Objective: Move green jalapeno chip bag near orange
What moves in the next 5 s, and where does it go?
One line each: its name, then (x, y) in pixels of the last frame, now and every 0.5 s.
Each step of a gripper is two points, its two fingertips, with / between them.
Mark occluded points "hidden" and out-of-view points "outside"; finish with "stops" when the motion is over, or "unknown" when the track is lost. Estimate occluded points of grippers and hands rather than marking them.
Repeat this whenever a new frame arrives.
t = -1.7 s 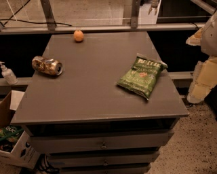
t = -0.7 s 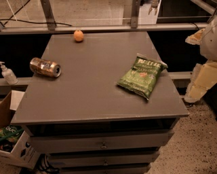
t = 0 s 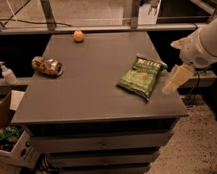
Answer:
green jalapeno chip bag: (142, 76) (142, 76) (142, 76) (142, 76) (141, 72) (140, 68) (136, 64) (131, 55) (128, 46) (128, 40) (125, 31)
robot gripper: (165, 91)/(171, 45) (159, 90)/(165, 47) (152, 88)/(160, 49) (147, 87)/(156, 51) (145, 84)/(152, 57) (145, 77)/(149, 61) (142, 69)/(146, 59) (138, 59)/(141, 51) (135, 51)/(139, 43) (134, 45)/(138, 37) (131, 36)/(135, 28)

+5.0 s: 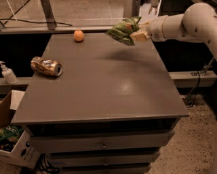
green jalapeno chip bag: (125, 31) (125, 27) (124, 27) (120, 27) (112, 28) (106, 31) (99, 33) (98, 35) stops
robot gripper: (131, 36)/(135, 28) (131, 32)/(135, 24) (130, 32)/(134, 23) (126, 33)/(130, 24) (118, 33)/(121, 25) (112, 36)/(115, 28) (106, 38)/(108, 31) (104, 39)/(107, 31) (103, 39)/(106, 31) (102, 39)/(105, 31) (102, 38)/(104, 31)

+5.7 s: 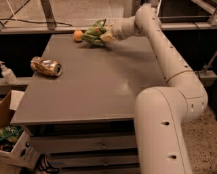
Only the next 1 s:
green jalapeno chip bag: (95, 34) (94, 36) (93, 37)
robot gripper: (101, 37)/(103, 30) (99, 42)/(105, 26) (100, 50)/(111, 20)

